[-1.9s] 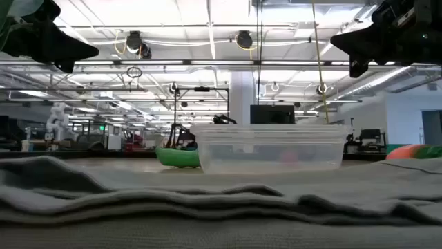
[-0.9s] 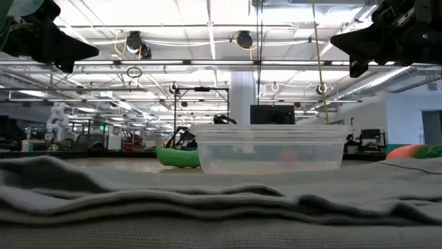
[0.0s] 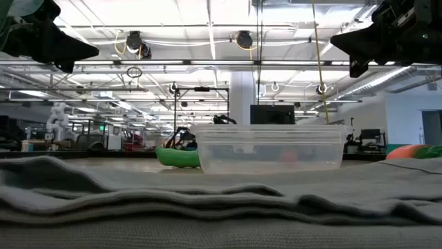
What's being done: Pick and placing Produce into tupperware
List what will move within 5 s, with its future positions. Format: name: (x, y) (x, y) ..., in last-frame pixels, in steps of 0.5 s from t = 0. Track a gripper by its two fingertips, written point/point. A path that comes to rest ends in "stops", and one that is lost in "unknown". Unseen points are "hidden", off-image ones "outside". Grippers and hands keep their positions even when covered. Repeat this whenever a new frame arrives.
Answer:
robot's left gripper: (98, 53)/(97, 52) (98, 53)/(97, 52) (98, 53)/(97, 52) (98, 53)/(97, 52) (98, 53)/(97, 52) (98, 53)/(97, 52) (98, 53)/(97, 52) (98, 49)/(98, 48) (100, 31)/(99, 30) (106, 43)/(106, 42) (114, 37)/(114, 36)

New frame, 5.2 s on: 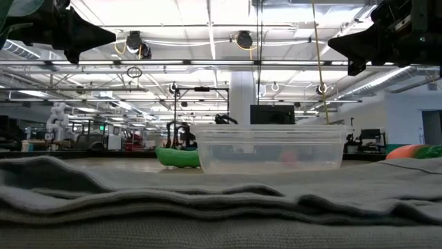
robot's left gripper: (116, 38)/(116, 38) (116, 42)/(116, 41) (120, 42)/(120, 41) (142, 50)/(143, 50) (161, 72)/(161, 72) (173, 81)/(173, 81) (170, 109)/(170, 109) (179, 103)/(179, 103) (182, 123)/(182, 123) (185, 124)/(183, 123) (188, 123)/(183, 119)
robot's right gripper: (328, 44)/(328, 44) (328, 50)/(328, 50) (326, 52)/(326, 52) (325, 53)/(325, 53) (325, 54)/(325, 54) (325, 55)/(325, 55) (325, 56)/(325, 56) (324, 58)/(324, 58) stops

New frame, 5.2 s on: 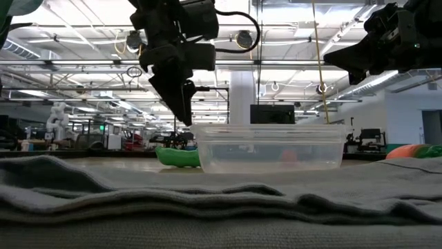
green toy cucumber: (182, 158) (182, 158) (182, 158) (182, 158) (182, 158) (182, 158) (183, 155) (191, 142) (204, 115) (218, 83) (226, 55)
robot's left gripper: (189, 125)/(183, 121) (185, 139)/(177, 136) (190, 146)/(181, 144) (188, 153)/(180, 154) (191, 164)/(182, 167) (191, 167)/(183, 170) (192, 165)/(188, 166) (196, 150)/(192, 152) (206, 129)/(202, 130) (227, 94)/(225, 92) (231, 64)/(225, 57)

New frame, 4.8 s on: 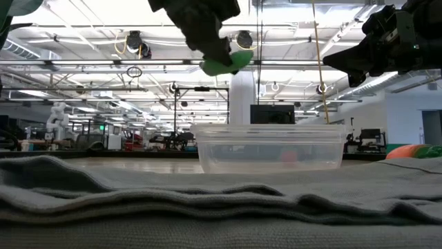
green toy cucumber: (227, 64) (225, 41) (248, 66) (265, 91) (259, 124) (255, 143) (257, 141) (259, 140) (260, 139) (261, 143) (261, 147)
robot's left gripper: (233, 72)/(229, 66) (234, 50)/(227, 41) (260, 67)/(256, 61) (274, 101)/(272, 98) (268, 137)/(264, 137) (265, 147)/(261, 147) (266, 146)/(262, 146) (266, 146)/(262, 145) (273, 140)/(269, 139) (277, 147)/(273, 147) (272, 151)/(268, 152)

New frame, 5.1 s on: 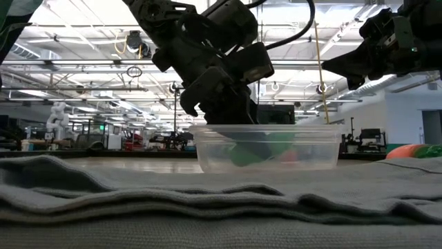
green toy cucumber: (261, 147) (261, 147) (263, 152) (264, 157) stops
robot's left gripper: (272, 151)/(268, 152) (272, 151)/(268, 151) (271, 152)/(266, 151) (278, 130)/(273, 131) (256, 93)/(255, 93) (217, 55)/(217, 55) (188, 59)/(188, 59) (157, 50)/(157, 50) (128, 52)/(128, 52) (129, 61)/(129, 61) (136, 59)/(136, 59)

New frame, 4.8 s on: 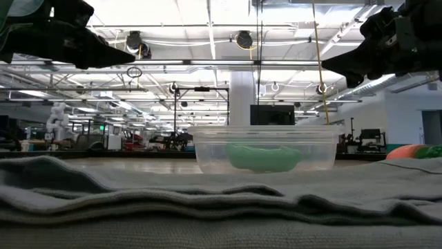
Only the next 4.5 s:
robot's right gripper: (322, 66)/(322, 66) (326, 67)/(326, 67) (326, 61)/(326, 61) (330, 43)/(330, 43) (346, 46)/(346, 46) (368, 54)/(368, 54) (381, 84)/(372, 84) (422, 100)/(374, 104) (427, 133)/(365, 118) (431, 146)/(367, 129)

